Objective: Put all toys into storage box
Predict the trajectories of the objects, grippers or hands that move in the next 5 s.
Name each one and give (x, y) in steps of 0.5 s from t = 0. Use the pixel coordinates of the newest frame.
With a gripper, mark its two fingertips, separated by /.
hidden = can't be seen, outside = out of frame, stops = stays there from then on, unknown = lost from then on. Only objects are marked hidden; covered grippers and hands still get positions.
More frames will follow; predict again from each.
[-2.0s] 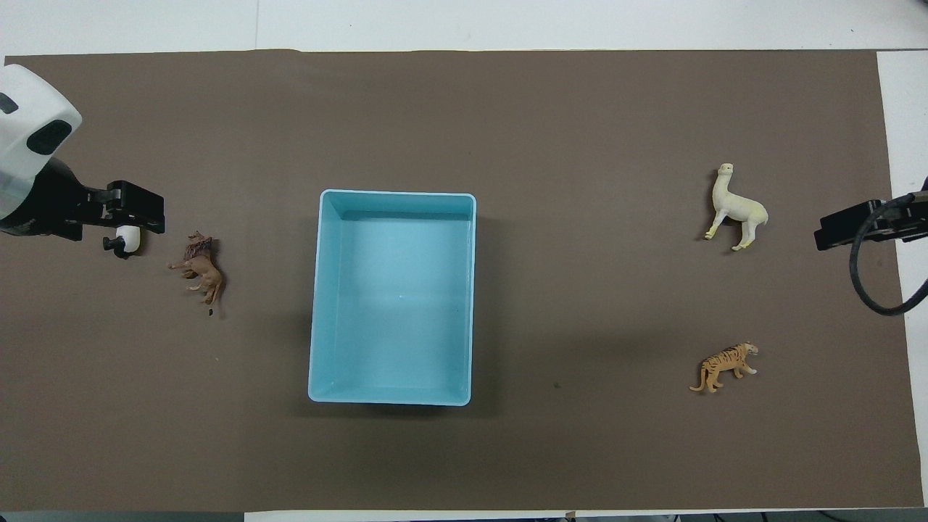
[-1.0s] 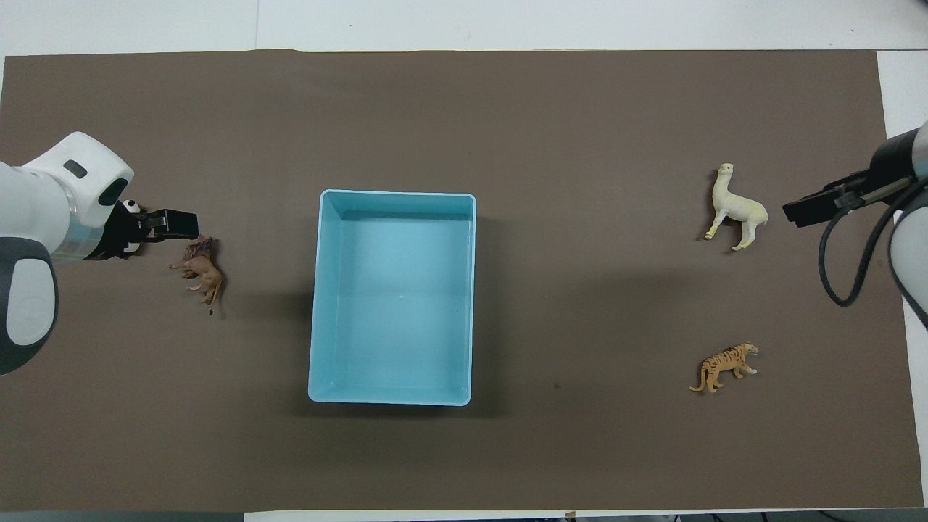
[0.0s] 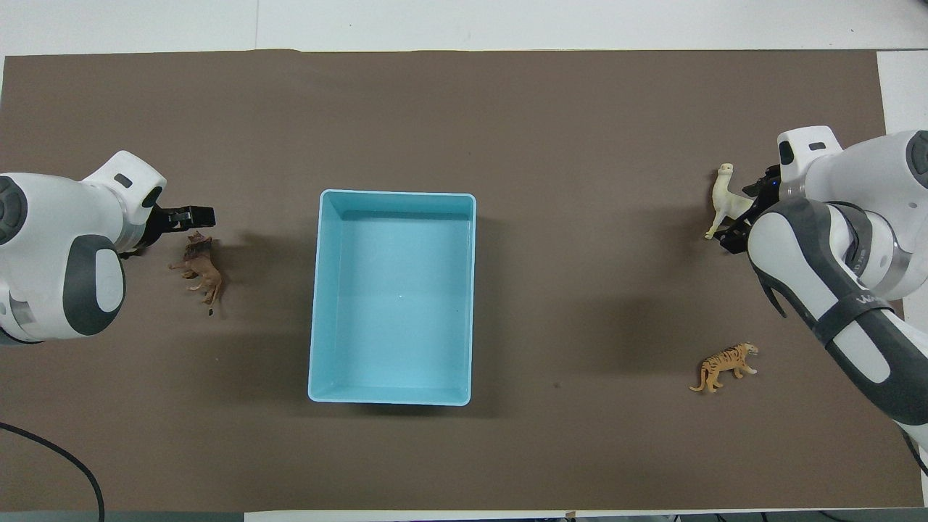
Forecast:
brown toy lion: (202, 270) (202, 270) (202, 270) (203, 270) (197, 254) (236, 245) (334, 259) (388, 270) (387, 266) (383, 257) (384, 257)
cream toy llama: (737, 209) (737, 209) (739, 209) (742, 209) (738, 196) (697, 189) (619, 199) (528, 225) (403, 281) (371, 330) (365, 337)
robot's left gripper: (206, 218)/(154, 226) (212, 231)/(161, 237) (219, 235)/(169, 240) (212, 240)/(187, 243) (204, 229)/(183, 231) (257, 205)/(234, 212) (350, 237)/(327, 248) (302, 219)/(249, 246) (145, 202)/(89, 215) (125, 219)/(68, 224) (138, 236)/(85, 240)
robot's right gripper: (746, 193)/(719, 235) (753, 198)/(726, 239) (750, 201)/(723, 242) (750, 204)/(731, 232) (755, 189)/(741, 206) (683, 180)/(659, 189) (601, 196)/(574, 197) (562, 210)/(534, 206) (413, 282)/(385, 274) (444, 314)/(380, 300) (625, 231)/(559, 244)

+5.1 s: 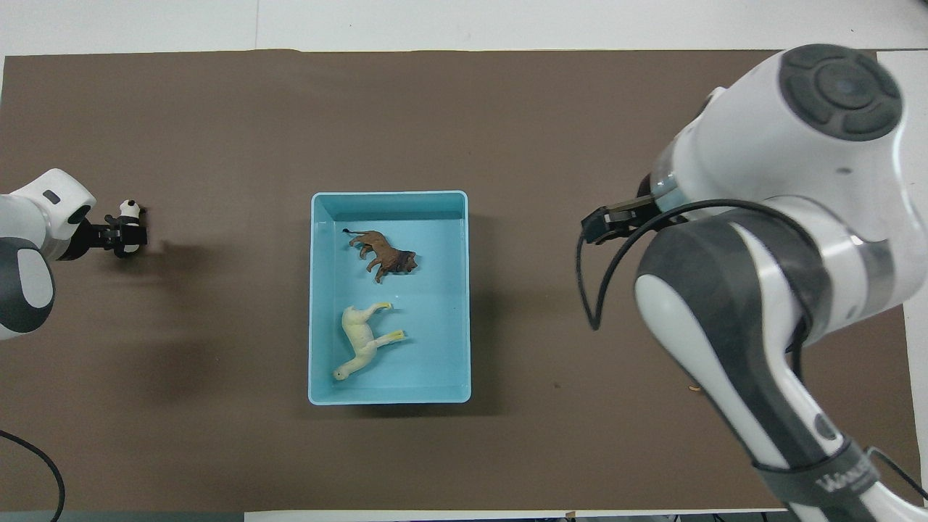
black and white toy panda: (126, 231) (126, 230) (128, 229) (129, 218) (194, 207) (333, 249) (356, 280) stops
orange toy tiger: hidden (726, 365) (726, 365) (726, 365) (726, 365) (726, 365) (726, 365) (726, 365) (707, 326) (670, 251) (555, 242)
robot's left gripper: (139, 237)/(86, 240) (146, 239)/(94, 242) (140, 240)/(111, 242) (139, 234)/(111, 236) (200, 218)/(168, 226) (343, 252)/(312, 267) (366, 256)/(311, 283) (259, 234)/(193, 254) (182, 229)/(109, 243) (164, 236)/(91, 247) (163, 239)/(89, 249)
robot's right gripper: (657, 223)/(591, 237) (765, 262)/(698, 253) (789, 272)/(724, 250) (769, 315)/(717, 271) (751, 359)/(715, 310) (751, 372)/(722, 323) (742, 384)/(714, 336) (728, 374)/(712, 350) (732, 338)/(720, 323) (682, 250)/(664, 238) (559, 247)/(536, 245)

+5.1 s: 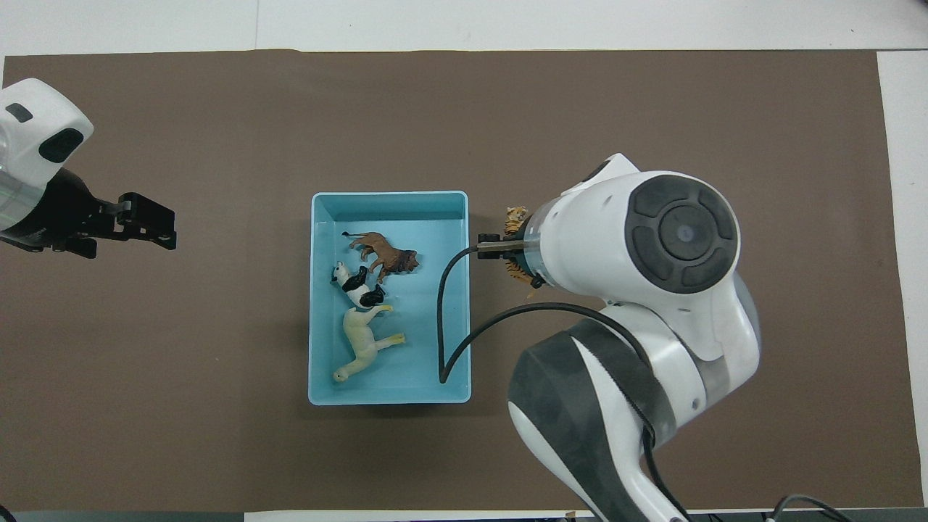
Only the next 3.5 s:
orange toy tiger: (519, 244) (430, 250) hidden (431, 249) stops
robot's left gripper: (167, 240)/(93, 249) (172, 239)/(98, 247) (175, 228)/(101, 236) (174, 221)/(101, 229) stops
robot's right gripper: (526, 247)/(503, 247) (454, 237)/(432, 238) (422, 252)/(386, 256) (505, 210)/(440, 217) (716, 180)/(640, 189) (904, 205)/(821, 208) (886, 217)/(807, 218) (880, 218)/(802, 218)

